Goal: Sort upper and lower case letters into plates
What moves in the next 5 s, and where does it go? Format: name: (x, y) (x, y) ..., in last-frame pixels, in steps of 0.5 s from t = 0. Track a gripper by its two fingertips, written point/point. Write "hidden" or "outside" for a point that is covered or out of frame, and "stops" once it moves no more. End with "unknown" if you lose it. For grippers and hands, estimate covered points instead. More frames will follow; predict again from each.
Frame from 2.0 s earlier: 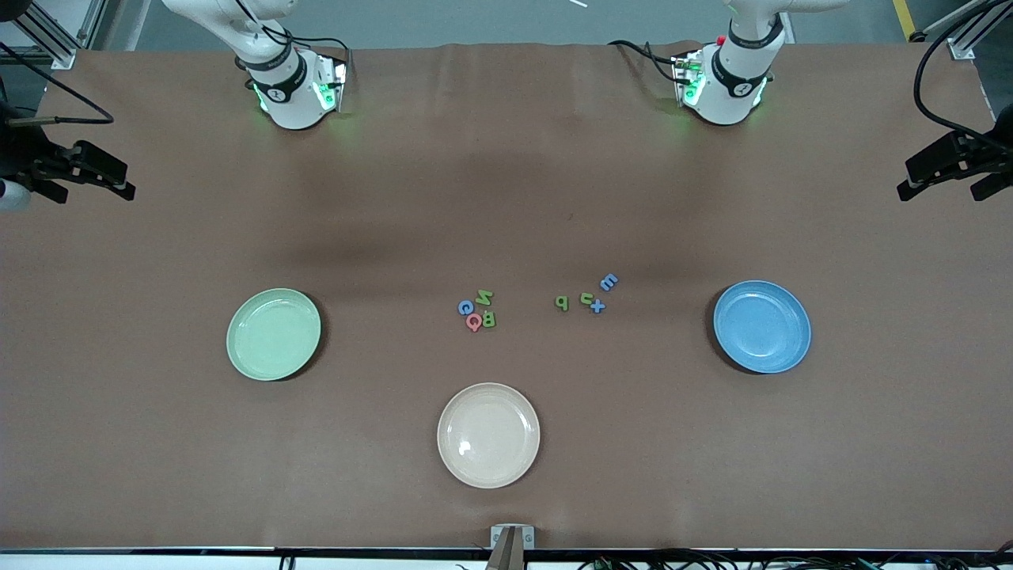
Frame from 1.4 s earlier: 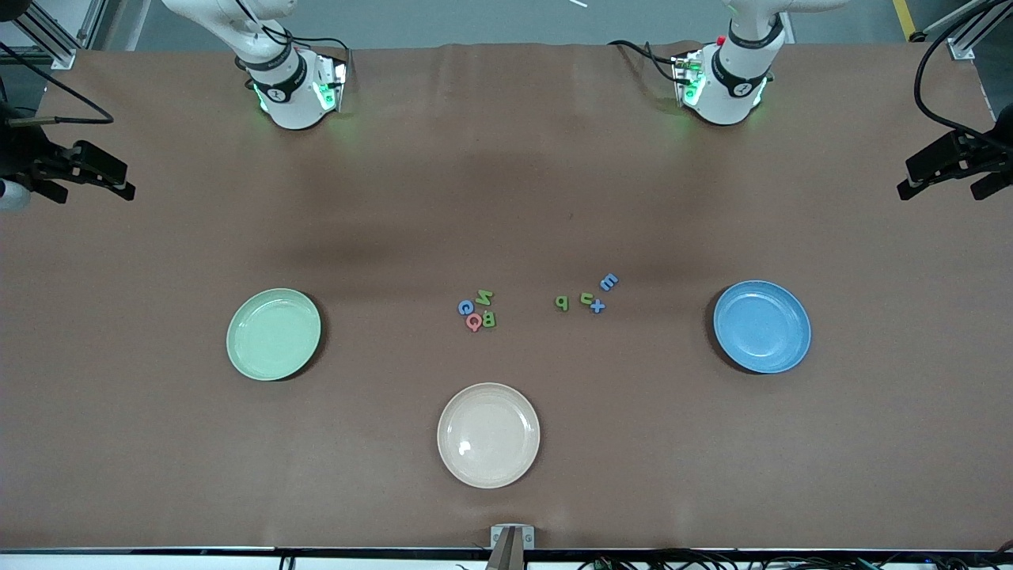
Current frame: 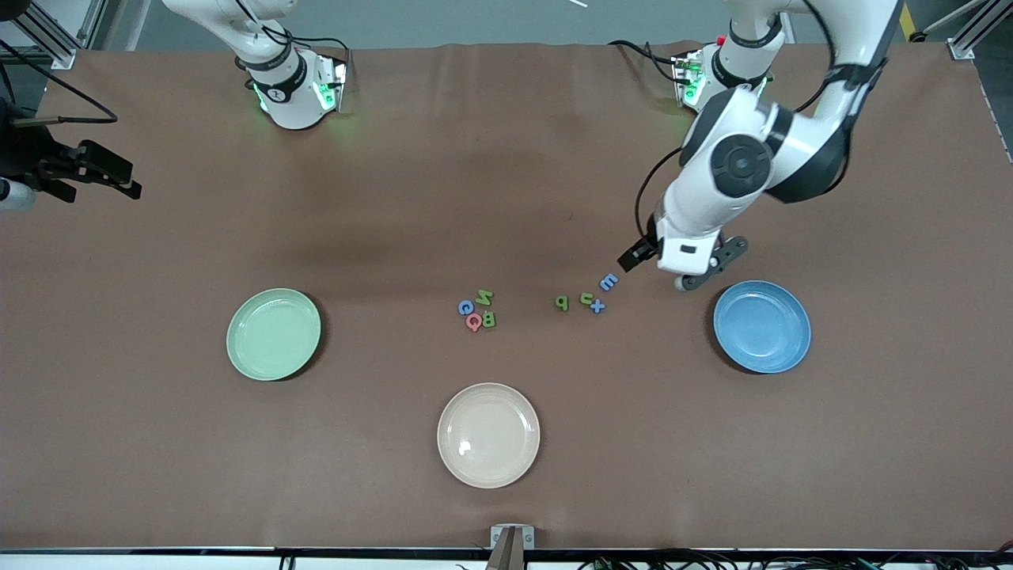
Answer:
robot's left gripper: (629, 264)/(666, 237) (600, 286)/(630, 260) (595, 295)/(624, 271) (598, 295)/(627, 271) (597, 294)/(625, 272) (599, 294)/(620, 275) (602, 292)/(614, 281) (607, 297)/(619, 286) (681, 309)/(697, 300) (757, 294)/(776, 291) (755, 295)/(773, 296)
robot's right gripper: (79, 198)/(139, 194) (79, 197)/(139, 193) (78, 199)/(138, 196) (113, 251)/(167, 249) (178, 290)/(225, 302) (309, 315)/(348, 337) (396, 325)/(426, 345) (434, 321)/(461, 340) (450, 323)/(474, 340) (458, 317)/(482, 333) (461, 316)/(482, 329)

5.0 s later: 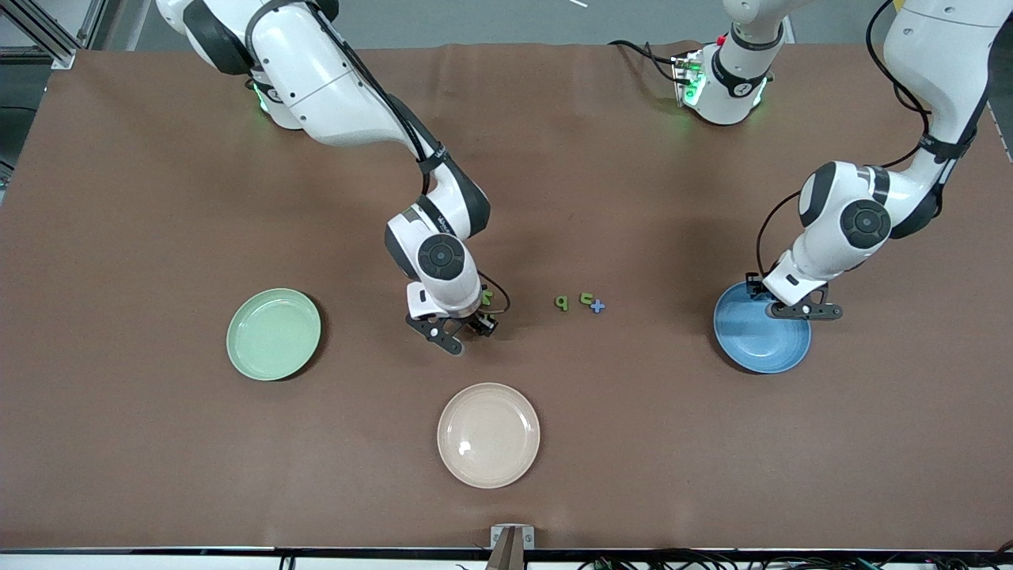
robot's left gripper: (754, 296)/(772, 297) (751, 300)/(768, 302) (752, 300)/(770, 301) (751, 303)/(775, 305) (730, 298)/(777, 304) (656, 298)/(700, 288) (598, 308)/(631, 281) (582, 323)/(610, 294) (581, 318)/(607, 293) stops
robot's right gripper: (461, 315)/(482, 329) (465, 315)/(480, 325) (445, 326)/(457, 334) (383, 340)/(397, 348) (332, 339)/(347, 346) (307, 343)/(321, 348) (280, 338)/(294, 342) (283, 327)/(297, 332) (278, 315)/(292, 320) (271, 312)/(293, 319) (264, 314)/(302, 328)

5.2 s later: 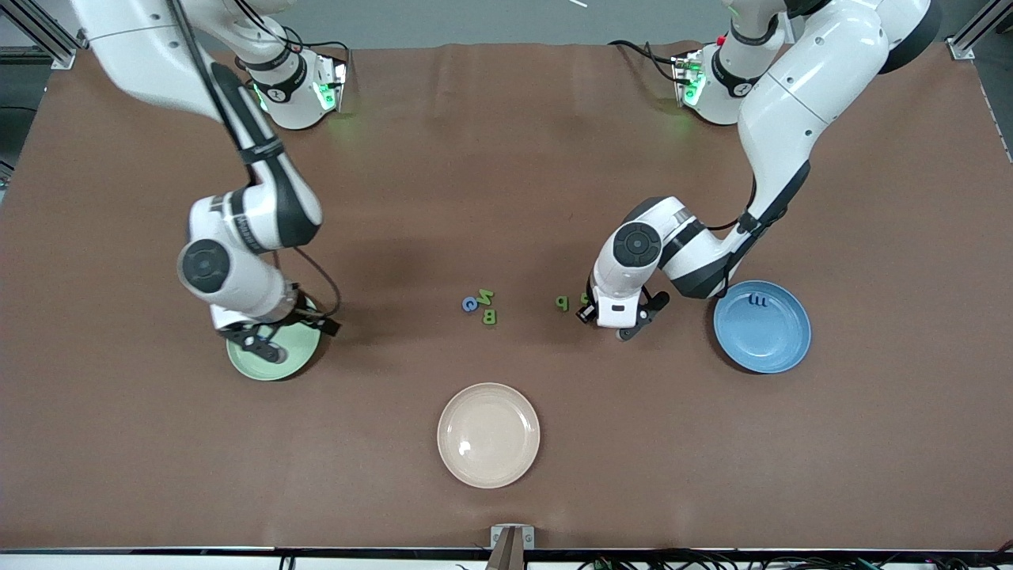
blue letter G: (470, 304) (470, 304) (470, 304) (470, 304) hidden hidden hidden hidden (331, 342) (302, 338) hidden
robot's left gripper: (589, 317)/(605, 301) (592, 314)/(600, 307) (607, 324)/(615, 316) (682, 323)/(693, 317) (752, 315)/(764, 311) (777, 318)/(789, 315) (775, 322)/(787, 320) (773, 322)/(785, 320) (761, 328)/(791, 322) (721, 317)/(762, 304) (641, 302)/(670, 270)
robot's right gripper: (298, 309)/(334, 328) (392, 292)/(423, 318) (429, 296)/(455, 325) (439, 291)/(465, 320) (447, 290)/(471, 318) (455, 293)/(474, 314) (458, 304)/(467, 314) (408, 331)/(417, 340) (325, 345)/(336, 353) (289, 342)/(301, 348) (293, 333)/(304, 339)

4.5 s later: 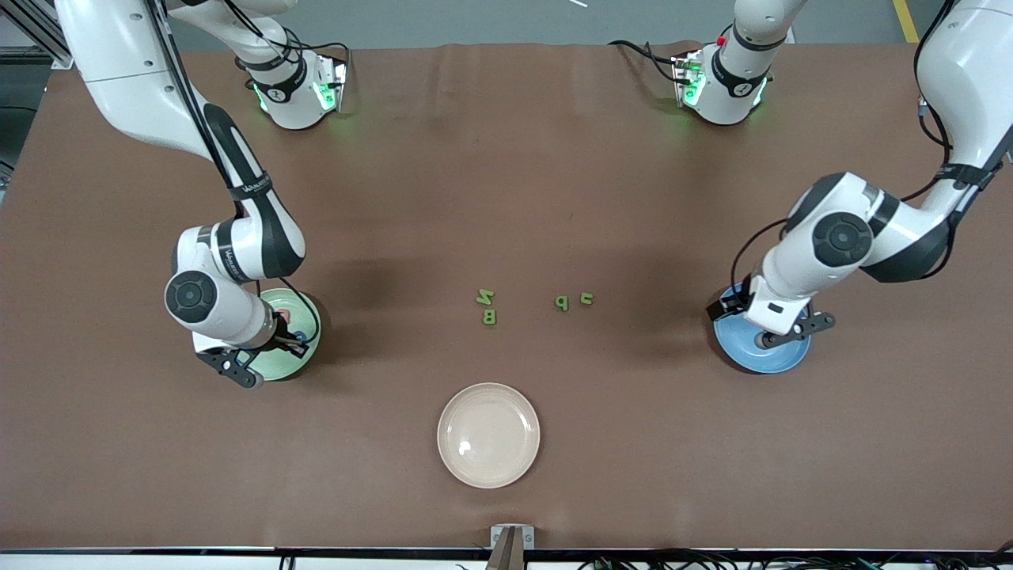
robot's left gripper: (715, 316)/(756, 300) (635, 301)/(663, 269) (590, 312)/(604, 275) (585, 310)/(595, 274) (582, 313)/(591, 283) (582, 310)/(589, 287) (584, 305)/(587, 295) (592, 317)/(596, 307) (657, 314)/(665, 305) (740, 301)/(751, 296) (739, 309)/(750, 306)
robot's right gripper: (289, 341)/(301, 347) (293, 332)/(305, 338) (285, 327)/(304, 338) (294, 318)/(328, 340) (398, 306)/(436, 322) (435, 313)/(474, 321) (463, 308)/(500, 314) (471, 308)/(501, 315) (480, 315)/(491, 318) (434, 345)/(445, 349) (323, 353)/(336, 354)

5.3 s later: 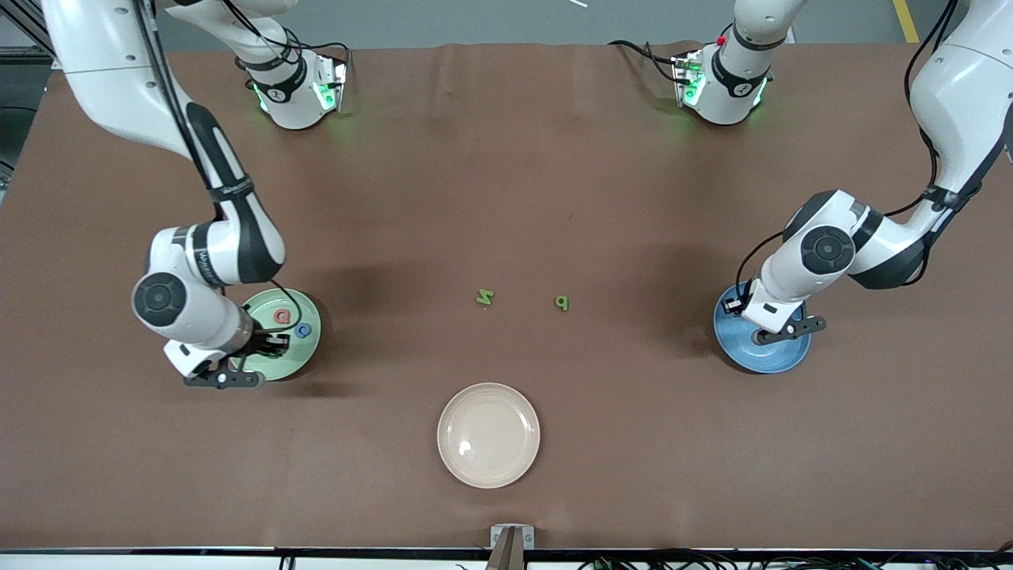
robot's left gripper: (736, 313)/(747, 310) (730, 316)/(741, 313) (727, 321)/(755, 314) (693, 302)/(736, 287) (587, 289)/(631, 279) (552, 293)/(595, 292) (547, 300)/(585, 300) (546, 303)/(576, 303) (552, 305)/(567, 305) (554, 305)/(566, 305) (574, 315)/(586, 314)
robot's right gripper: (265, 351)/(278, 351) (238, 347)/(251, 346) (250, 338)/(262, 338) (244, 339)/(282, 337) (317, 318)/(356, 327) (399, 288)/(436, 302) (433, 290)/(468, 309) (451, 286)/(485, 305) (466, 289)/(499, 305) (478, 298)/(492, 305) (457, 315)/(470, 321)

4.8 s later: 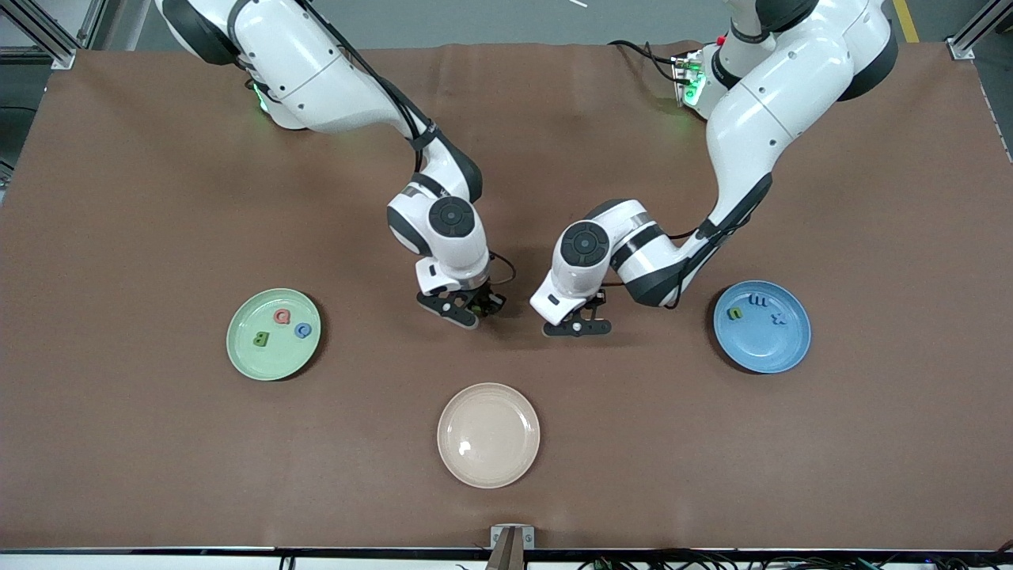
robot's left gripper: (562, 310)/(574, 310) (614, 316)/(627, 316) (705, 323)/(718, 324) (754, 339)/(767, 341) (757, 341)/(769, 343) (754, 338)/(767, 340) (757, 337)/(769, 339) (750, 334)/(787, 340) (785, 320)/(834, 325) (805, 320)/(854, 324) (808, 319)/(856, 323)
robot's right gripper: (472, 305)/(485, 311) (406, 336)/(419, 342) (324, 345)/(339, 348) (266, 350)/(281, 352) (269, 351)/(283, 353) (276, 352)/(290, 354) (277, 351)/(291, 353) (274, 348)/(294, 350) (239, 344)/(282, 346) (174, 317)/(225, 319) (118, 269)/(173, 274)

